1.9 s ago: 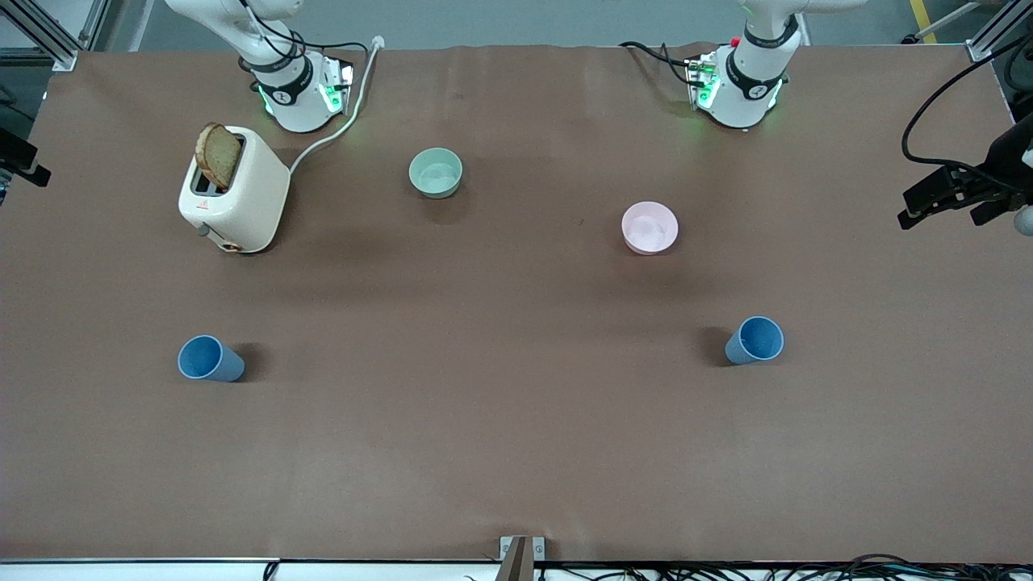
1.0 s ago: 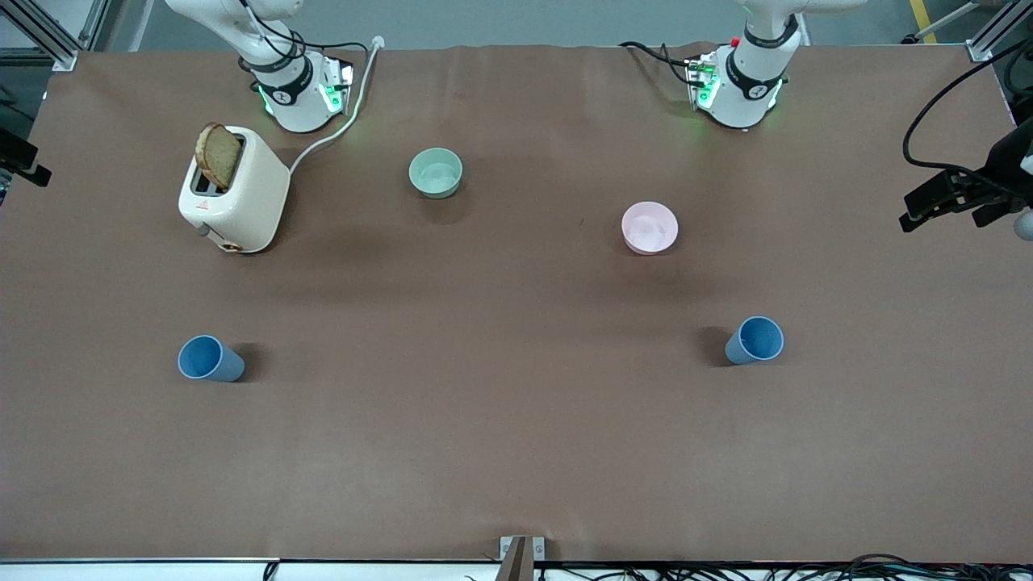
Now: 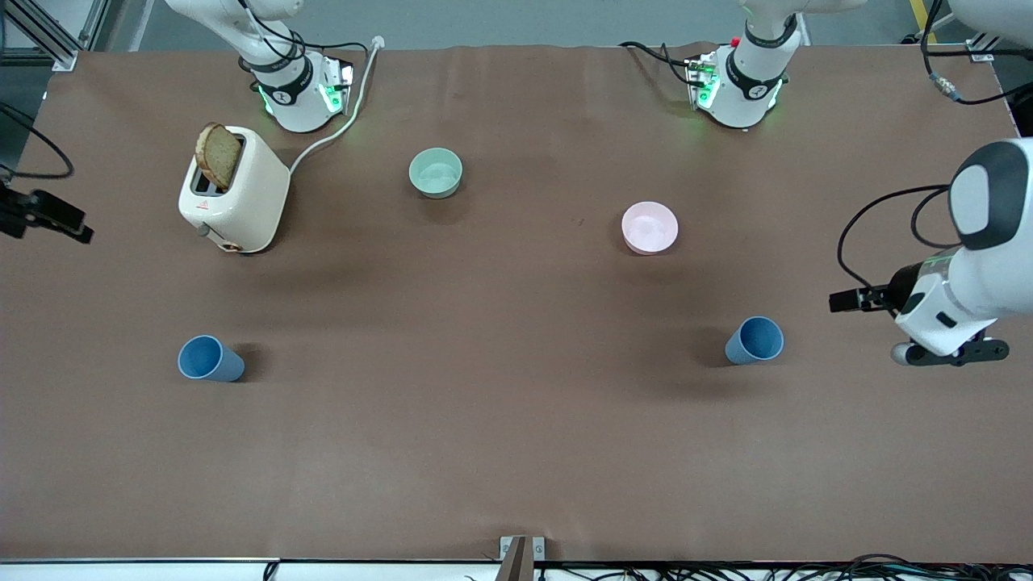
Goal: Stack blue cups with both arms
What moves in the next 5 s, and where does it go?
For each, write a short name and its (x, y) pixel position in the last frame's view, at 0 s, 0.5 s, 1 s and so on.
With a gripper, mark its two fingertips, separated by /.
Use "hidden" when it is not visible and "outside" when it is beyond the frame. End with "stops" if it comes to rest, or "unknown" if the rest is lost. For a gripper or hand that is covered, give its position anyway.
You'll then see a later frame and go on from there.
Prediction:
blue cup: (210, 360) (210, 360) (210, 360) (210, 360) (210, 361) (192, 355) (148, 329) (107, 257) (114, 192) stops
blue cup: (754, 341) (754, 341) (754, 341) (757, 345) (766, 357) (706, 349) (600, 323) hidden hidden (496, 295) (496, 295)
robot's left gripper: (833, 307)/(888, 303) (785, 341)/(834, 339) (767, 338)/(812, 336) (768, 342)/(797, 342) (782, 349)/(785, 348) (754, 361)/(757, 361) (606, 325)/(608, 326) (544, 307)/(546, 309) (513, 300)/(515, 302) (512, 289)/(532, 310) (667, 333)/(723, 359)
robot's right gripper: (25, 233)/(88, 238) (85, 284)/(137, 290) (138, 320)/(184, 324) (156, 348)/(199, 352) (177, 357)/(192, 359) (182, 357)/(185, 357) (113, 327)/(116, 328) (72, 252)/(75, 253) (78, 191)/(81, 191) stops

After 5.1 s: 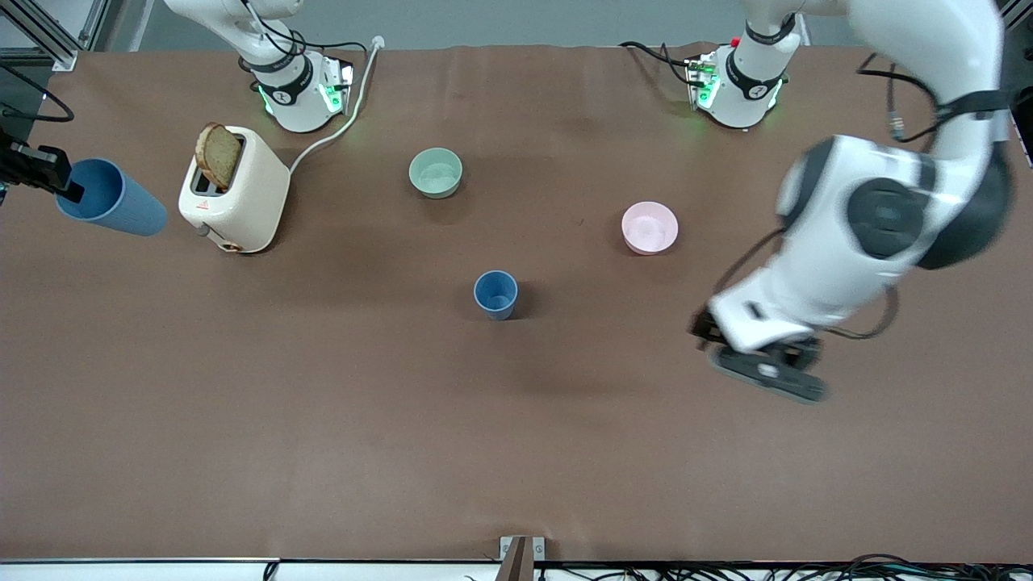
blue cup: (113, 199) (234, 246) (353, 271) (434, 270) (471, 269) (489, 270) (492, 280) (495, 289) stops
robot's left gripper: (705, 346)/(765, 368) (861, 350)/(932, 351) (927, 295)/(994, 289) (903, 259)/(967, 254) (901, 257)/(966, 253) (902, 257)/(966, 253) (889, 251)/(953, 248) stops
robot's right gripper: (76, 195)/(80, 196) (194, 239)/(197, 239) (332, 272)/(334, 272) (415, 268)/(417, 268) (447, 268)/(450, 268) (463, 268)/(465, 268) (466, 278)/(468, 278) (461, 278)/(477, 278) (431, 281)/(478, 284) (324, 271)/(376, 278) (147, 258)/(201, 268)

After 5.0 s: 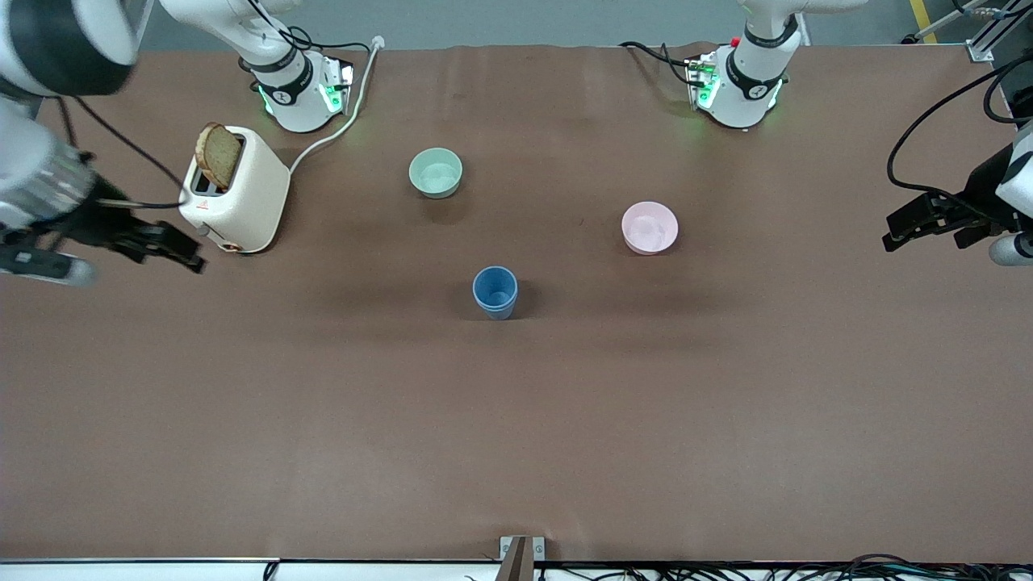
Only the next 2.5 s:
robot's right gripper: (143, 258)/(197, 267) (16, 206)/(78, 214) outside/(61, 178) outside/(53, 163) outside/(50, 163) unknown

